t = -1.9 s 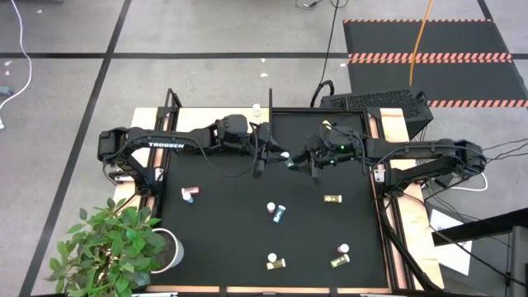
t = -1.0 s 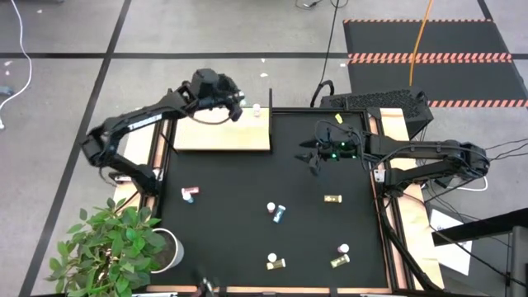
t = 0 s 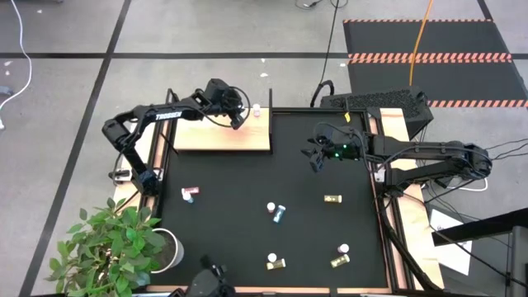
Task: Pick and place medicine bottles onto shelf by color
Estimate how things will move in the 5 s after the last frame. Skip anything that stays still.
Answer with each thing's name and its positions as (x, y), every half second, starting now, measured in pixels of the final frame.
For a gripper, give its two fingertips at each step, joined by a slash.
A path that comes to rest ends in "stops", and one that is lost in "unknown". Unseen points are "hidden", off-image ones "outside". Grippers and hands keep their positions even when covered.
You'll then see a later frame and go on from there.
yellow medicine bottle: (332, 199) (332, 199) (332, 199) (332, 199) (332, 199) (332, 199) (332, 199) (328, 203) (323, 206) stops
left gripper: (236, 107)/(245, 111) (235, 107)/(246, 111) (234, 104)/(246, 109) (239, 99)/(250, 111) (259, 123)/(263, 140) (270, 150)/(272, 168) (271, 153)/(275, 171) (261, 158)/(262, 177) (250, 163)/(250, 182) (248, 170)/(248, 190) (242, 171)/(244, 190)
right gripper: (306, 140)/(300, 151) (306, 141)/(300, 151) (307, 140)/(301, 151) (314, 147)/(308, 156) (330, 171)/(329, 183) (333, 186)/(338, 200) (327, 192)/(333, 205) (323, 195)/(330, 206) (318, 197)/(326, 208) (316, 196)/(326, 210) (312, 198)/(323, 207)

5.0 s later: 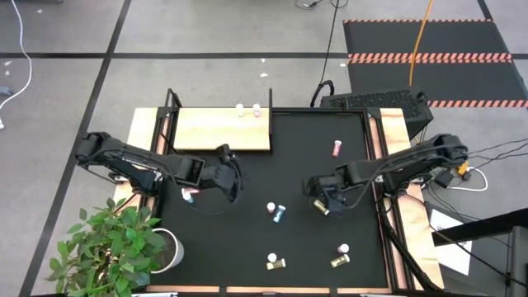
yellow medicine bottle: (321, 207) (321, 207) (321, 208) (321, 210) (301, 189) (293, 172) (294, 161) (281, 162) (277, 162) stops
left gripper: (242, 171)/(244, 190) (239, 175)/(243, 194) (239, 175)/(243, 194) (241, 174)/(245, 193) (254, 173)/(257, 193) (266, 161)/(269, 182) (270, 147)/(272, 169) (273, 145)/(276, 168) (271, 146)/(274, 168) (270, 146)/(273, 167) (273, 153)/(274, 165)
right gripper: (312, 198)/(323, 207) (318, 211)/(327, 204) (318, 211)/(326, 205) (318, 212)/(325, 206) (299, 193)/(303, 186) (291, 177)/(294, 169) (290, 167)/(294, 159) (279, 169)/(282, 160) (275, 168)/(278, 159) stops

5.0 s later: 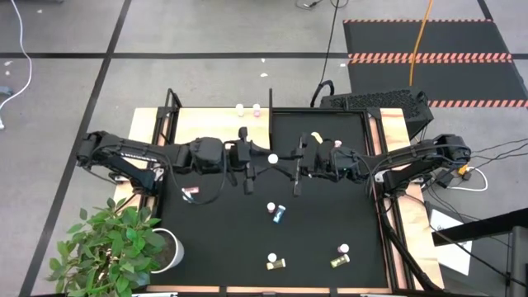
yellow medicine bottle: (273, 160) (273, 158) (275, 154) (277, 149) (270, 140) (251, 127) (233, 114) (221, 106) stops
left gripper: (273, 153)/(274, 165) (275, 153)/(275, 163) (276, 147)/(276, 157) (276, 142)/(276, 152) (267, 133)/(270, 142) (249, 120)/(253, 129) (230, 108)/(235, 116) (219, 101)/(225, 109) stops
right gripper: (271, 166)/(275, 158) (271, 164)/(275, 156) (273, 160)/(277, 152) (280, 159)/(283, 147) (290, 155)/(294, 139) (296, 144)/(302, 129) (302, 132)/(310, 119) (305, 125)/(314, 113) stops

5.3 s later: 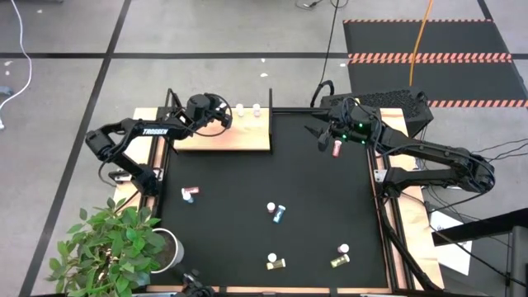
left gripper: (218, 105)/(228, 111) (225, 101)/(234, 109) (232, 97)/(241, 108) (235, 108)/(243, 121) (234, 141)/(239, 156) (228, 172)/(229, 189) (205, 194)/(199, 210) (201, 204)/(191, 218) (210, 206)/(201, 221) (219, 207)/(212, 224) (230, 204)/(224, 221)
right gripper: (304, 126)/(312, 114) (308, 134)/(315, 123) (312, 141)/(318, 132) (311, 155)/(317, 148) (304, 181)/(308, 172) (296, 203)/(299, 193) (284, 209)/(288, 195) (285, 214)/(286, 200) (282, 214)/(283, 200) (279, 214)/(279, 200) (274, 213)/(275, 201)

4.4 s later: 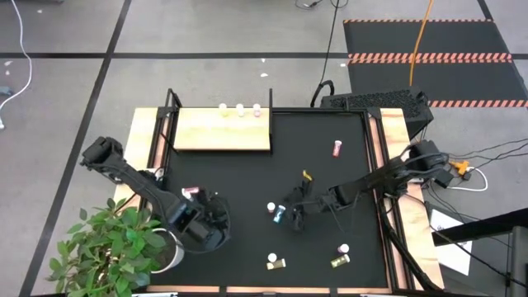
pink medicine bottle: (271, 208) (271, 207) (271, 206) (268, 204) (274, 188) (277, 182) stops
left gripper: (217, 208)/(210, 224) (228, 204)/(222, 221) (239, 201)/(234, 218) (255, 195)/(255, 212) (271, 178)/(271, 196) (278, 173)/(276, 190) (281, 171)/(278, 186) stops
right gripper: (280, 214)/(280, 200) (275, 213)/(276, 201) (271, 213)/(272, 202) (267, 210)/(269, 201) (273, 193)/(275, 183) (276, 188)/(278, 178) stops

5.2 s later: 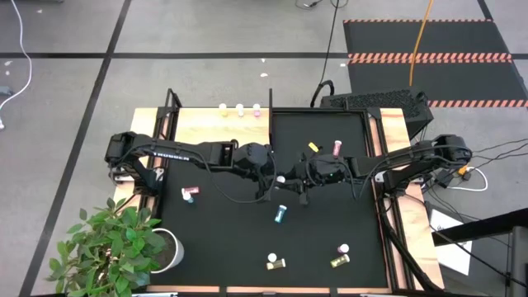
pink medicine bottle: (280, 181) (280, 176) (250, 130) (226, 114) (207, 102) (204, 105) (201, 107) (199, 108) (197, 107) (195, 106) hidden
left gripper: (281, 175)/(278, 184) (281, 169)/(278, 178) (258, 123)/(260, 133) (229, 109)/(233, 117) (205, 98)/(212, 104) (201, 101)/(209, 106) (198, 104)/(206, 108) (195, 105)/(204, 109) (192, 102)/(202, 106) (195, 100)/(205, 104) (214, 99)/(225, 107)
right gripper: (278, 186)/(280, 177) (279, 184)/(282, 172) (287, 174)/(290, 158) (290, 157)/(295, 143) (292, 143)/(300, 131) (293, 141)/(300, 129) (293, 140)/(300, 128) (294, 138)/(301, 126) (296, 136)/(302, 124) (299, 136)/(305, 124) (310, 143)/(315, 131)

